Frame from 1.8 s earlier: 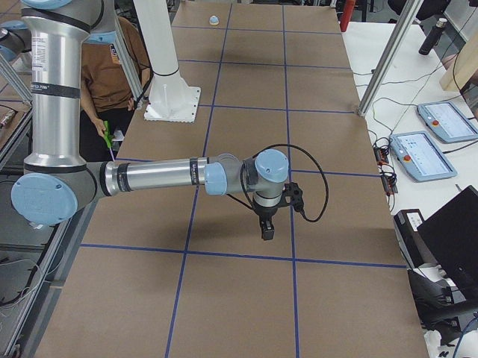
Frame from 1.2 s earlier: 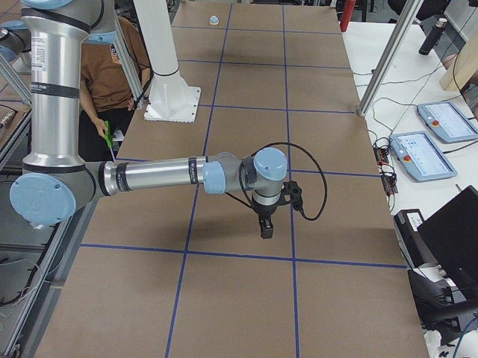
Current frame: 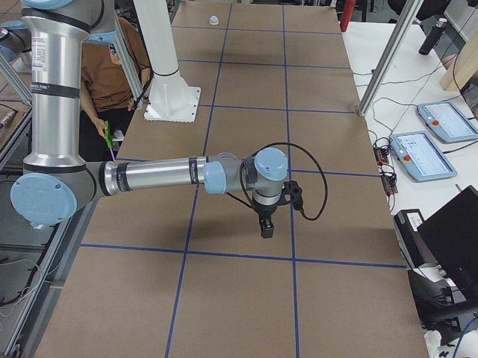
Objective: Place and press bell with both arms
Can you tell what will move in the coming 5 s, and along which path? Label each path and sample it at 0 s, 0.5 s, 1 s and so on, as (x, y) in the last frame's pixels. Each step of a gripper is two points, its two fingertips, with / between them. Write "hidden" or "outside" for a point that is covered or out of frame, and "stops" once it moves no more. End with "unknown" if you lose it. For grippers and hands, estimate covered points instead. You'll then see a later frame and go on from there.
robot's left gripper: outside/(262, 0) (260, 2)/(258, 8) (244, 13)/(242, 19) (228, 15)/(226, 20) (221, 16)/(219, 21) (219, 17)/(216, 23) (218, 19)/(214, 25) (217, 19)/(213, 25) (216, 19)/(212, 25) (215, 20)/(211, 25) (213, 23)/(210, 26)

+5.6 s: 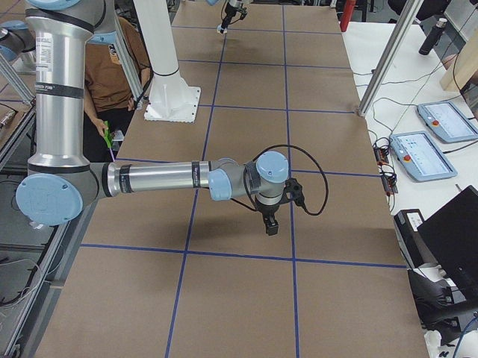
small blue and white bell: (221, 29) (241, 40) (258, 53) (259, 77) (260, 98) (258, 101) (257, 104) stops
robot's left gripper: (225, 31)/(222, 35) (244, 39)/(242, 43) (261, 54)/(259, 60) (264, 86)/(263, 93) (260, 99)/(259, 107) (260, 101)/(259, 109) (259, 102)/(258, 110) (258, 103)/(257, 111) (257, 104)/(256, 112) (262, 100)/(260, 109) (279, 75)/(279, 84)
robot's right gripper: (261, 208)/(269, 231) (261, 208)/(269, 231) (261, 207)/(269, 230) (260, 206)/(268, 229) (260, 206)/(268, 228) (260, 205)/(268, 227) (260, 206)/(268, 227) (260, 206)/(268, 228) (261, 205)/(269, 227) (268, 197)/(277, 218) (280, 161)/(286, 181)

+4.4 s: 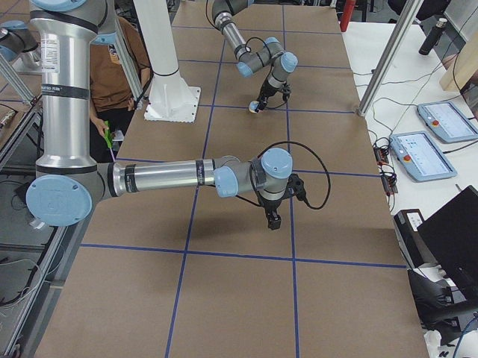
robot's left gripper: (258, 102)/(257, 111) (275, 83)/(275, 91) (282, 54)/(283, 61) (280, 38)/(279, 43) (278, 36)/(278, 41) (278, 35)/(278, 41) (278, 35)/(278, 41) (278, 35)/(278, 41) (276, 34)/(275, 39) (272, 26)/(271, 32) (272, 9)/(268, 15)
robot's right gripper: (264, 201)/(273, 223) (278, 172)/(285, 192) (280, 127)/(282, 144) (264, 100)/(264, 109) (258, 101)/(258, 101) (252, 102)/(252, 102) (252, 103)/(252, 103) (255, 99)/(255, 99) (263, 110)/(263, 110) (270, 150)/(270, 150) (270, 201)/(270, 201)

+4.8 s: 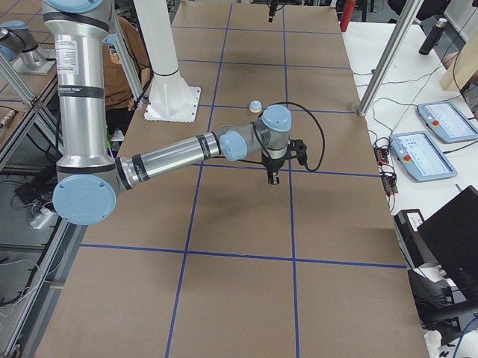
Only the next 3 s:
robot's left gripper: (271, 18)/(269, 24) (272, 1)/(268, 7) outside/(265, 1) outside/(263, 1) stops
robot's right gripper: (271, 179)/(271, 179) (268, 218)/(268, 218) (264, 222)/(265, 228) (262, 215)/(266, 236) (265, 214)/(269, 239) (272, 205)/(274, 230) (282, 197)/(285, 221)

